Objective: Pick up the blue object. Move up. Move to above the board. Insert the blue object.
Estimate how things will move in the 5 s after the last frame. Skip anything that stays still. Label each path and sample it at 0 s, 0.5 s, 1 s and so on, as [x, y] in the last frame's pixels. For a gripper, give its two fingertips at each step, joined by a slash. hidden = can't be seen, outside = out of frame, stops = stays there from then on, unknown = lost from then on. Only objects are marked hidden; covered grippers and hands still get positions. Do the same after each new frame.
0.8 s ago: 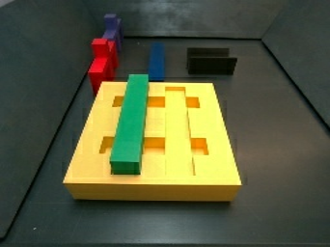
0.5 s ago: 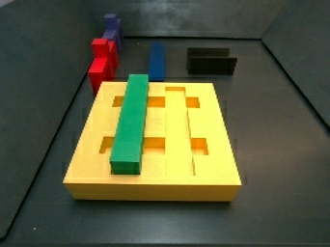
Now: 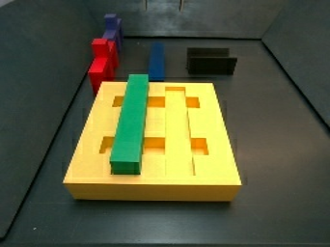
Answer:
blue rectangular bar: [157, 61] [157, 61] [157, 61] [157, 61] [157, 61] [155, 62] [155, 61] [155, 52] [155, 41] hidden hidden
robot gripper: [145, 10]/[181, 11] [144, 40]/[180, 40] [144, 54]/[177, 54] [145, 65]/[172, 65] [148, 66]/[166, 66] [146, 66]/[164, 66] [147, 65]/[164, 65] [147, 55]/[164, 55] [146, 40]/[164, 40] outside outside

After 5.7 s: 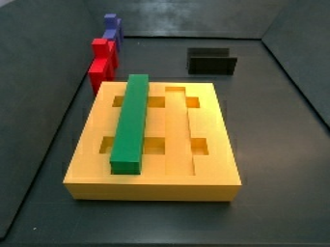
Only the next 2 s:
blue rectangular bar: hidden [150, 5] [146, 52] [165, 85] [184, 119]
robot gripper: outside outside [131, 43]/[168, 44] [150, 76]/[183, 77] [168, 110]/[198, 111]

